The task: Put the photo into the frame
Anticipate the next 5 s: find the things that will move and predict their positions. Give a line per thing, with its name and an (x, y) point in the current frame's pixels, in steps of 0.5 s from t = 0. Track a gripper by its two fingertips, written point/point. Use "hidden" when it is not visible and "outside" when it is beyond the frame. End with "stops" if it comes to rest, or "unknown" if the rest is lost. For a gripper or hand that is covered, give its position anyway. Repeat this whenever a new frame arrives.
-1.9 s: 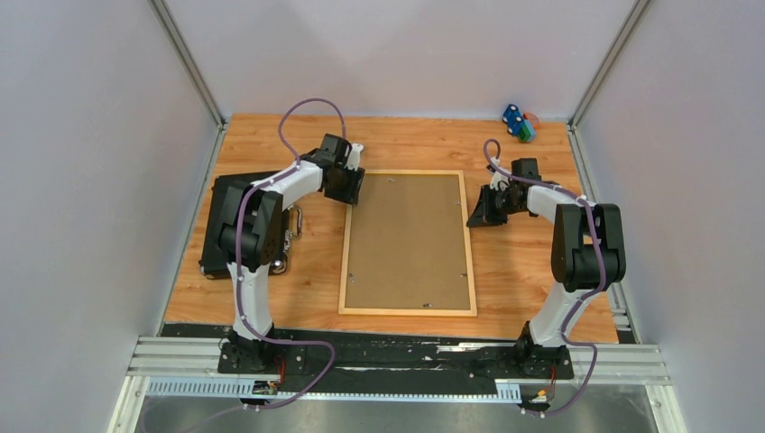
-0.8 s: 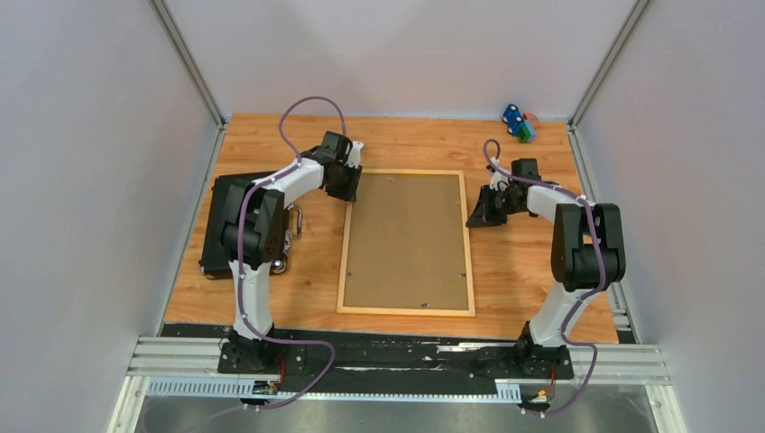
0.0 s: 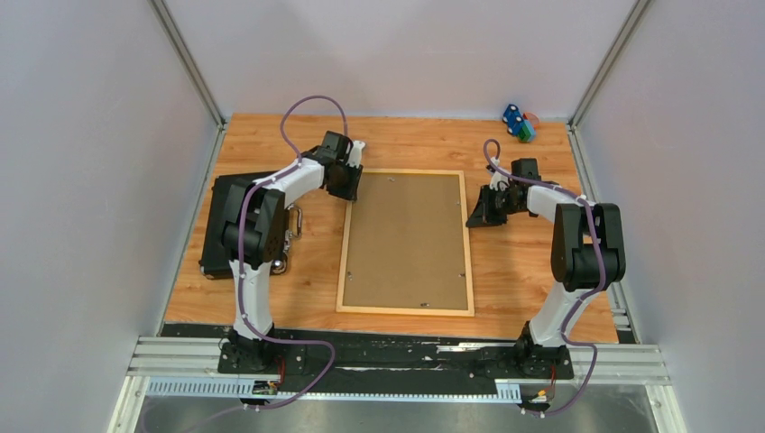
robot's left gripper: (349, 198)/(356, 200) (349, 198)/(356, 200) (350, 198)/(356, 200) (351, 195)/(359, 197) (350, 201)/(362, 205) (350, 197)/(356, 199) (351, 196)/(355, 197) (353, 189)/(358, 189) (345, 188)/(358, 185) (338, 196)/(352, 195) (329, 221)/(346, 224)

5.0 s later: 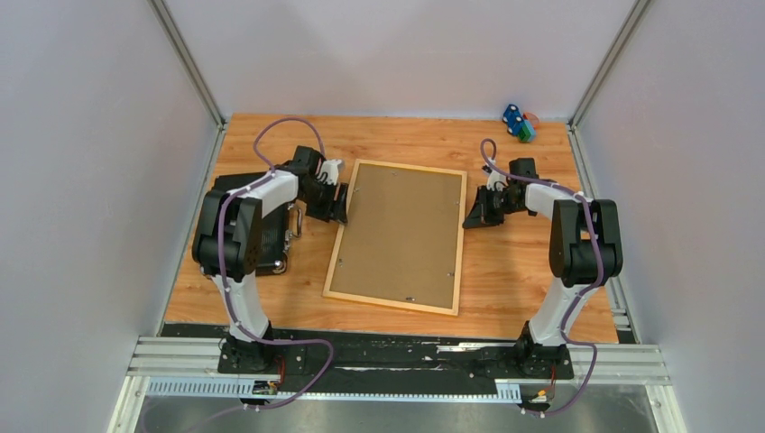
wooden picture frame: (400, 234) (400, 234) (400, 234) (400, 234) (400, 234) (393, 234) (399, 224) (406, 215) stops
robot's left gripper: (329, 220)/(346, 223) (328, 241)/(344, 248) (333, 247)/(348, 255) (333, 247)/(348, 256) (332, 246)/(348, 256) (325, 243)/(341, 252) (322, 243)/(339, 253) (327, 242)/(344, 251) (337, 236)/(355, 242) stops
robot's right gripper: (463, 226)/(464, 226) (463, 225)/(464, 225) (463, 222)/(464, 222) (466, 208)/(467, 208) (462, 215)/(470, 217) (450, 222)/(455, 222) (456, 203)/(460, 204) (462, 194)/(465, 195) stops

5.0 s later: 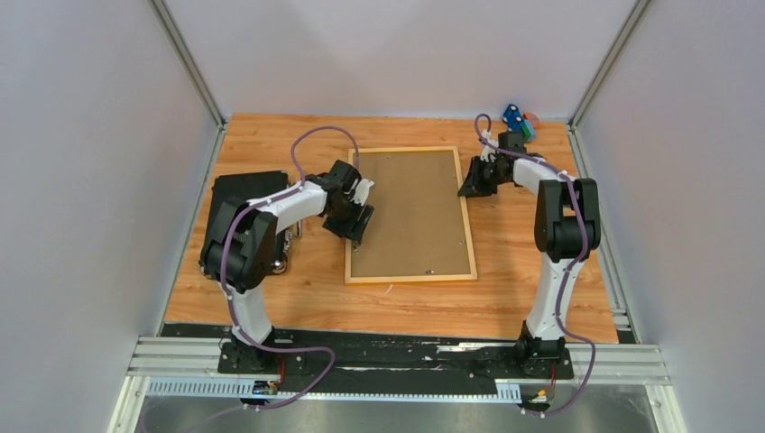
robot's left gripper: (343, 236)/(360, 244) (343, 242)/(357, 249) (344, 243)/(355, 249) (338, 238)/(356, 247) (341, 239)/(358, 248) (343, 238)/(359, 246) (344, 239)/(358, 246) (344, 240)/(356, 247) (336, 236)/(356, 247) (324, 211)/(347, 222) (320, 211)/(344, 221)

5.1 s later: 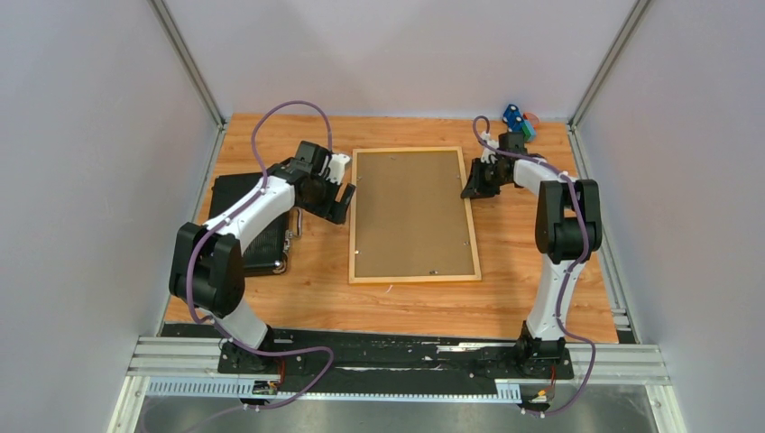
wooden picture frame: (411, 215) (412, 215) (414, 227) (414, 245) (413, 251) stops
robot's left gripper: (320, 211)/(344, 221) (316, 210)/(342, 221) (318, 211)/(344, 222) (317, 207)/(343, 219) (324, 211)/(349, 222) (329, 213)/(351, 223) stops
robot's right gripper: (464, 197)/(467, 197) (464, 197)/(467, 197) (463, 197)/(466, 196) (444, 207)/(446, 204) (437, 202)/(437, 198) stops

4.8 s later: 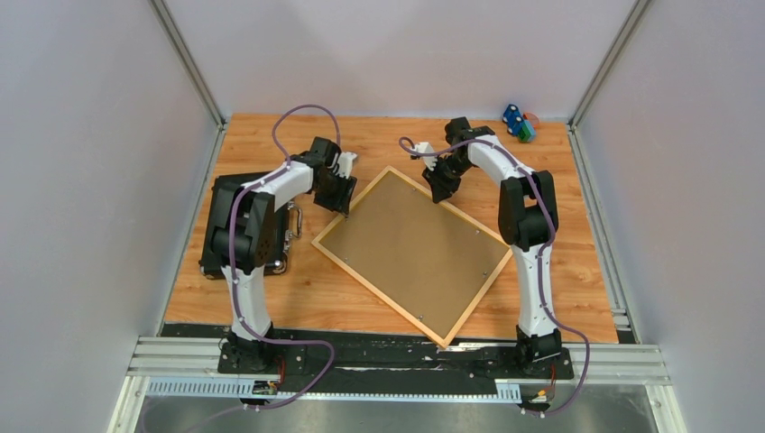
wooden picture frame: (415, 251) (415, 251) (415, 251) (415, 251) (415, 251) (415, 251) (415, 251) (415, 251) (415, 251) (404, 245) (394, 243)
robot's left gripper: (333, 209)/(347, 214) (327, 214)/(344, 220) (317, 207)/(339, 212) (325, 213)/(348, 217) (331, 215)/(350, 219) (335, 214)/(348, 217) (338, 214)/(346, 216) (329, 213)/(346, 217) (326, 209)/(348, 214) (312, 203)/(338, 208) (315, 212)/(335, 215)
robot's right gripper: (436, 202)/(437, 199) (436, 202)/(438, 199) (436, 202)/(437, 199) (436, 202)/(437, 199) (436, 202)/(437, 199) (436, 202)/(437, 199) (436, 202)/(437, 199) (435, 202)/(437, 199) (435, 202)/(437, 199) (415, 194)/(416, 190) (401, 194)/(407, 177)

